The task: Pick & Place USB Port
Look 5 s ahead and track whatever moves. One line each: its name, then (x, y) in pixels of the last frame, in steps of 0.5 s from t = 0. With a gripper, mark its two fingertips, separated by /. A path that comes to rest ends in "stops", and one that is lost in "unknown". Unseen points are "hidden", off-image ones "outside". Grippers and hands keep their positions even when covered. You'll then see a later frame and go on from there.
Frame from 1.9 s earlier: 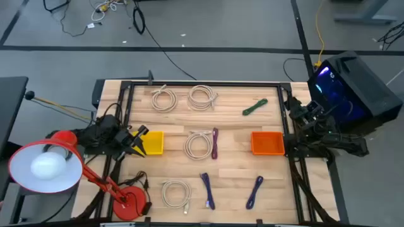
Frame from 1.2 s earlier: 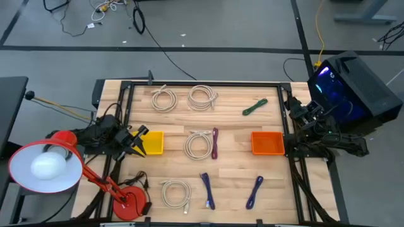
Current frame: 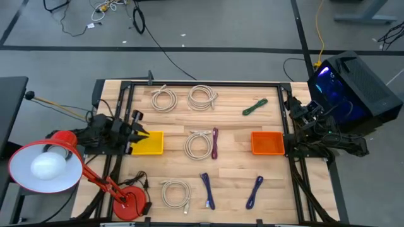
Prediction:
green bundled cable: (255, 107) (255, 107) (255, 107) (255, 107) (255, 107) (255, 107) (255, 107) (255, 107) (258, 113) (260, 112) (262, 119)
robot's left gripper: (148, 133)/(148, 135) (114, 119)/(114, 122) (112, 104)/(111, 107) (120, 97)/(120, 99) (142, 107)/(141, 109) (145, 105)/(144, 107) (146, 105)/(145, 106) stops
robot's right gripper: (289, 97)/(287, 96) (298, 92)/(296, 91) (300, 81)/(300, 78) (242, 80)/(245, 73) (249, 95)/(253, 85) (253, 117)/(256, 109) (247, 116)/(250, 108) (246, 118)/(249, 110) (247, 114)/(247, 114) (245, 99)/(245, 98) (249, 114)/(249, 114)

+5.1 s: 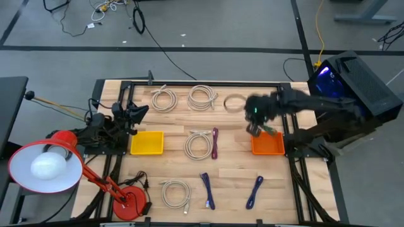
green bundled cable: (263, 127) (272, 141) (276, 141) (275, 141) (272, 142) (269, 146) stops
robot's right gripper: (250, 121)/(250, 121) (263, 138)/(263, 138) (263, 135)/(263, 135) (262, 137)/(262, 136) (260, 137)/(261, 135) (255, 141)/(257, 136) (251, 163)/(253, 157) (257, 186)/(260, 182) (259, 194)/(263, 191) (254, 199)/(259, 196) (252, 196)/(259, 194)

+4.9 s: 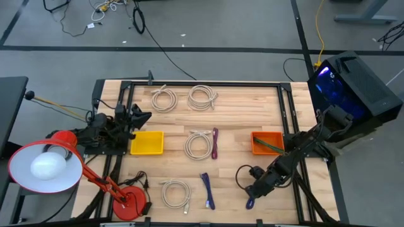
blue bundled cable: (254, 192) (254, 192) (255, 193) (257, 180) (264, 163) (269, 152) (273, 145) (277, 138) (277, 137) (275, 139) (274, 140)
robot's right gripper: (252, 198)/(259, 195) (250, 191)/(257, 190) (255, 191)/(255, 191) (257, 179)/(257, 179) (263, 163)/(263, 163) (263, 142)/(263, 142) (268, 113)/(268, 113) (275, 133)/(275, 133) (280, 142)/(280, 142) (278, 136)/(278, 136) (272, 139)/(272, 139)

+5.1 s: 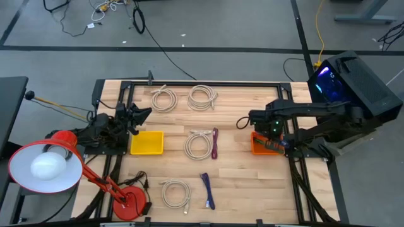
robot's left gripper: (152, 109)/(152, 110) (152, 109)/(152, 110) (152, 109)/(152, 110) (152, 109)/(152, 110) (149, 107)/(149, 108) (155, 107)/(155, 108) (159, 93)/(160, 95) (160, 101)/(161, 104) (161, 105)/(163, 109) (165, 106)/(167, 111) (164, 110)/(165, 112)
robot's right gripper: (273, 140)/(273, 140) (277, 145)/(277, 145) (274, 145)/(275, 142) (257, 142)/(258, 136) (217, 104)/(219, 98) (202, 109)/(204, 102) (203, 111)/(204, 105) (206, 109)/(207, 102) stops

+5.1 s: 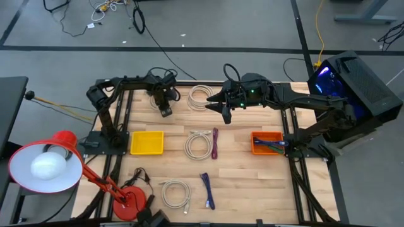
white coiled cable: (162, 99) (156, 91) hidden (135, 117) (137, 131) (141, 134) (142, 135) (143, 137) (144, 139) stops
robot's left gripper: (165, 110)/(165, 110) (163, 100)/(163, 100) (147, 101)/(147, 102) (146, 125)/(146, 125) (149, 139)/(149, 140) (153, 140)/(154, 141) (153, 142)/(153, 142) (152, 145)/(153, 146) (153, 145)/(154, 147) (153, 147)/(156, 151) (156, 146)/(158, 148)
robot's right gripper: (206, 107)/(207, 101) (207, 102)/(208, 96) (210, 93)/(213, 87) (212, 91)/(214, 84) stops

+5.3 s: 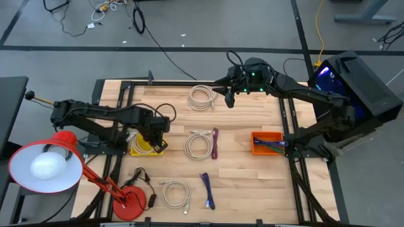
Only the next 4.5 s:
robot's left gripper: (157, 143)/(158, 144) (159, 132)/(159, 132) (175, 103)/(175, 104) (182, 82)/(182, 88) (194, 100)/(191, 105) (198, 103)/(196, 108) (200, 106)/(199, 111) (199, 105)/(199, 111) (197, 106)/(196, 110) (195, 108)/(195, 108)
robot's right gripper: (213, 89)/(215, 83) (213, 89)/(215, 83) (213, 89)/(215, 83) (212, 89)/(215, 84) (212, 92)/(214, 86) (209, 106)/(210, 100) (208, 115)/(208, 108) stops

